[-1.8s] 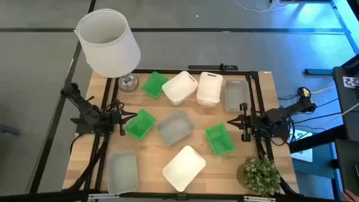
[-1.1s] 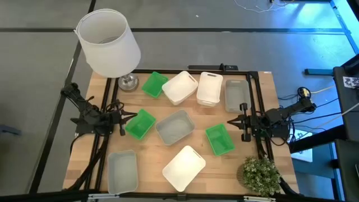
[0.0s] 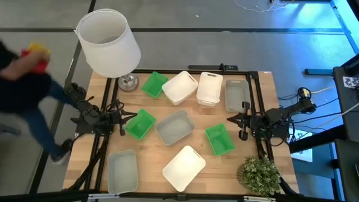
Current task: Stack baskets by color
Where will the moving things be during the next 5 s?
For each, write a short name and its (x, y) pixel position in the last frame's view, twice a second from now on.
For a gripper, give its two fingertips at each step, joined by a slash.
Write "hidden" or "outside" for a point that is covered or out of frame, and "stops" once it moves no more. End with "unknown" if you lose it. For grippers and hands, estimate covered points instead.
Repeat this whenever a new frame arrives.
robot's left gripper: (137, 114)/(137, 114) (137, 114)/(137, 114) (137, 114)/(137, 115) (137, 114)/(137, 114) (135, 107)/(135, 108) (129, 97)/(129, 97) (125, 86)/(126, 87) (128, 87)/(128, 87) (126, 90)/(127, 90) (122, 111)/(122, 112) (123, 128)/(123, 128)
robot's right gripper: (227, 119)/(227, 119) (227, 120)/(227, 119) (227, 122)/(227, 122) (232, 135)/(232, 135) (234, 115)/(234, 115) (226, 108)/(226, 108) (219, 106)/(219, 106) (211, 110)/(212, 107) (210, 109)/(212, 105) stops

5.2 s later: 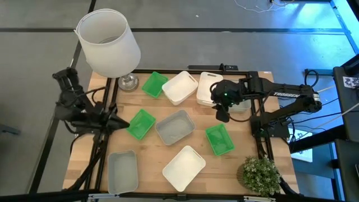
white plastic basket: (209, 89) (209, 89) (209, 89) (209, 89) (209, 89) (200, 86) (191, 83) (184, 81) (183, 83) (189, 80) (193, 83)
white plastic basket: (180, 88) (180, 88) (180, 88) (180, 88) (180, 88) (180, 88) (180, 88) (180, 88) (181, 87) (186, 85) (192, 86)
robot's left gripper: (130, 125)/(129, 125) (144, 112)/(144, 113) (145, 95)/(145, 95) (148, 94)/(148, 94) (148, 94)/(148, 95) (148, 94)/(148, 95) (148, 95)/(148, 95) (148, 95)/(148, 96) stops
robot's right gripper: (212, 108)/(213, 103) (212, 106)/(213, 101) (209, 104)/(210, 100) (207, 105)/(208, 101) (205, 103)/(206, 100) (204, 103)/(204, 102) (202, 94)/(202, 94) (173, 89)/(173, 89) (174, 93)/(174, 93) (182, 91)/(182, 91) (180, 83)/(180, 83)

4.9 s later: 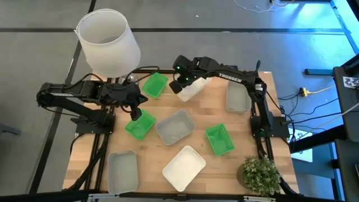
robot's left gripper: (148, 99)/(148, 99) (148, 97)/(148, 97) (148, 97)/(148, 97) (148, 97)/(148, 97) (148, 97)/(148, 97) (148, 96)/(148, 96) (147, 96)/(148, 96) (147, 97)/(147, 97) (146, 109)/(146, 110) (137, 118)/(137, 119) (130, 116)/(130, 117)
robot's right gripper: (179, 84)/(179, 84) (180, 82)/(180, 82) (182, 88)/(182, 87) (178, 88)/(181, 86) (178, 76)/(181, 73) (179, 78)/(182, 75) (177, 94)/(177, 90) (195, 117)/(193, 114) (202, 136)/(201, 131) (195, 146)/(198, 143) (189, 150)/(192, 148)

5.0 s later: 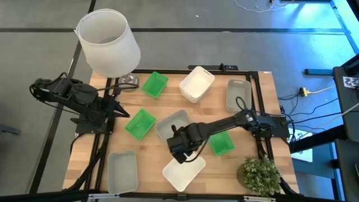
white plastic basket: (184, 168) (184, 168) (185, 168) (185, 162) (184, 132) (191, 99) (205, 71) (202, 79) (203, 84) (201, 85) (200, 85)
robot's left gripper: (130, 116)/(130, 117) (129, 116)/(129, 116) (129, 116)/(129, 116) (129, 116)/(129, 116) (128, 116)/(128, 117) (131, 109)/(131, 109) (134, 98)/(134, 98) stops
robot's right gripper: (189, 150)/(192, 148) (189, 149)/(192, 146) (194, 150)/(196, 147) (191, 147)/(191, 147) (189, 121)/(189, 121) (198, 78)/(198, 78) (212, 54)/(212, 54) (207, 63)/(207, 63) (206, 69)/(207, 68) (204, 70)/(205, 68) (194, 64)/(196, 62)

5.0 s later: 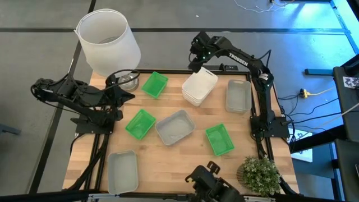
gray plastic basket: (122, 172) (122, 172) (122, 172) (122, 172) (122, 172) (122, 172) (122, 171) (122, 168) (121, 169) (124, 154) (140, 136)
robot's left gripper: (135, 96)/(135, 96) (135, 96)/(135, 96) (133, 105)/(133, 105) (119, 123)/(119, 127) (121, 139)/(121, 143) (124, 149)/(123, 152) (125, 151)/(125, 155) (127, 148)/(126, 151) (127, 151)/(127, 151) (131, 136)/(131, 136) (152, 116)/(152, 116)
robot's right gripper: (194, 64)/(196, 62) (187, 70)/(189, 68) (177, 67)/(177, 63) (175, 82)/(175, 78) (178, 86)/(177, 82) (179, 86)/(177, 82) (179, 86)/(178, 82) (179, 86)/(178, 82) (183, 88)/(182, 84) (196, 98)/(194, 95) (200, 101)/(197, 97)

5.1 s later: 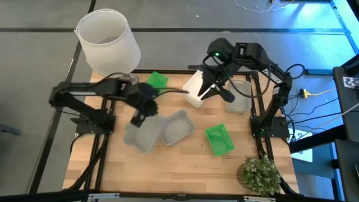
gray plastic basket: (144, 132) (161, 124) (164, 125) (161, 127) (162, 126) (164, 127) (165, 128) stops
gray plastic basket: (175, 127) (173, 128) (169, 129) (166, 129) (165, 128) (165, 129) stops
robot's left gripper: (158, 113)/(158, 113) (183, 111)/(183, 111) (179, 118)/(179, 118) (176, 118)/(176, 118) (179, 114)/(179, 114) (179, 117)/(179, 117) (180, 116)/(179, 117) (181, 115)/(179, 117) (182, 110)/(181, 112) (181, 115)/(180, 116) (177, 93)/(177, 95)

